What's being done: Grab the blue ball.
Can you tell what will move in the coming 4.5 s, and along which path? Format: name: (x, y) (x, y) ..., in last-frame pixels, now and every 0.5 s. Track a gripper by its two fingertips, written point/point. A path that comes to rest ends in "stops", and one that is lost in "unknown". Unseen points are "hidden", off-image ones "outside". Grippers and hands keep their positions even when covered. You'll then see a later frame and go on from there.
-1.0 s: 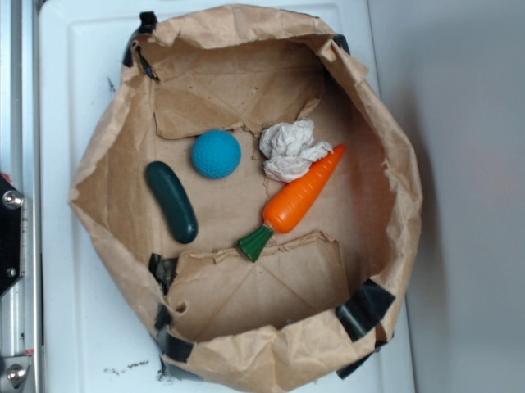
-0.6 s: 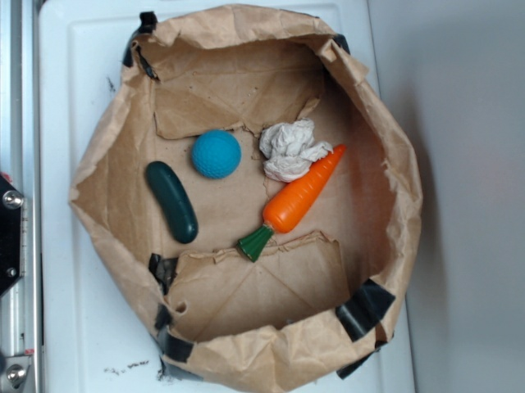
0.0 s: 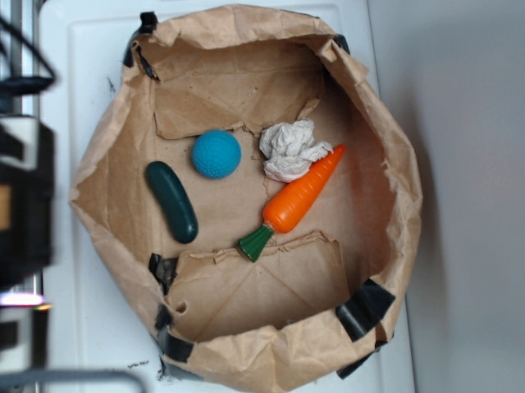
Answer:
blue ball: (217, 154) hidden hidden hidden (217, 154) hidden hidden hidden hidden (187, 159)
black robot gripper: outside (195, 223)/(195, 102) (212, 205)/(212, 90) (226, 202)/(226, 96) (240, 199)/(240, 102) (237, 197)/(235, 107) (233, 193)/(230, 113) (219, 181)/(216, 127) (205, 181)/(201, 128) (191, 188)/(188, 128)

